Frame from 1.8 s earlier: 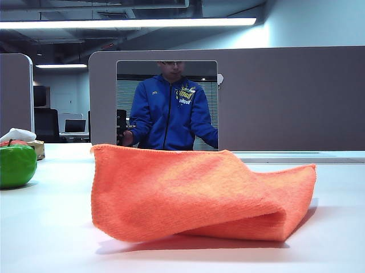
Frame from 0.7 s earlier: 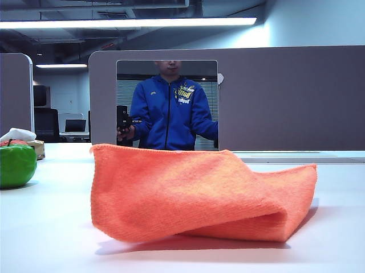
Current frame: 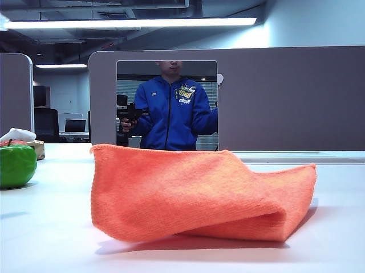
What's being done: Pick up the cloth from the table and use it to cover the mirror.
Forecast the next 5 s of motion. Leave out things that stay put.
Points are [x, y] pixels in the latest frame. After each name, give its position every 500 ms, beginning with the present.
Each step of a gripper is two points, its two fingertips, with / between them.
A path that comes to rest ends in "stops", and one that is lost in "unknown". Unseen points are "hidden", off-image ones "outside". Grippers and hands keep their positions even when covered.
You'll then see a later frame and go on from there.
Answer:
robot's left gripper: outside [44, 46]/[44, 45] [90, 121]/[92, 107] [92, 141]/[96, 127] [94, 154]/[98, 139] [113, 177]/[118, 168] [120, 167]/[120, 167] stops
robot's right gripper: outside outside [352, 90]/[356, 91] [341, 93]/[352, 94] [339, 112]/[350, 113] [337, 122]/[348, 123] [332, 127]/[345, 128] [322, 158]/[341, 159] [305, 159]/[324, 167] [303, 164]/[322, 171] [300, 174]/[316, 184]

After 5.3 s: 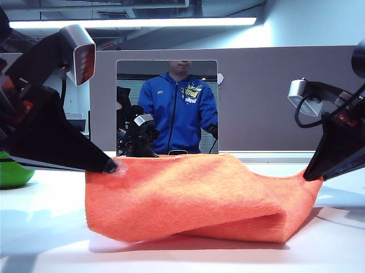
orange cloth: [197, 200] [198, 182] [188, 128] [178, 94] [171, 96] [166, 106] [170, 112] [170, 116] [169, 118] stops
robot's left gripper: [120, 167]/[120, 167] [137, 125]/[137, 124] [127, 48]/[127, 47] [98, 16]/[98, 16] [99, 26]/[100, 26] [109, 35]/[110, 35] [104, 49]/[104, 49] [112, 55]/[113, 55] [113, 61]/[114, 61] [111, 62]/[116, 61] [96, 64]/[123, 62]
robot's right gripper: [306, 179]/[311, 182] [287, 150]/[288, 150] [245, 69]/[245, 69] [237, 12]/[237, 13] [244, 17]/[244, 17] [231, 38]/[232, 38] [233, 47]/[233, 47] [236, 58]/[236, 58] [237, 57]/[237, 57] [233, 61]/[244, 60] [230, 63]/[248, 61]

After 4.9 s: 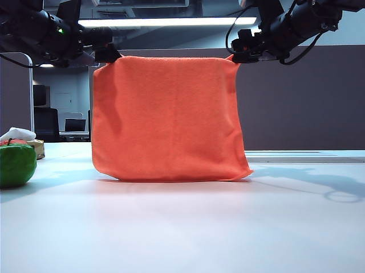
robot's left gripper: [101, 63]/[123, 61] [83, 78]/[114, 77] [77, 90]/[109, 91] [59, 101]/[90, 105] [62, 76]/[63, 76] [59, 52]/[59, 52] [51, 36]/[52, 36] outside outside outside outside
robot's right gripper: [231, 61]/[246, 60] [233, 77]/[254, 74] [237, 91]/[258, 88] [252, 101]/[273, 97] [278, 70]/[279, 69] [282, 46]/[283, 46] [297, 19]/[298, 19] outside outside outside outside

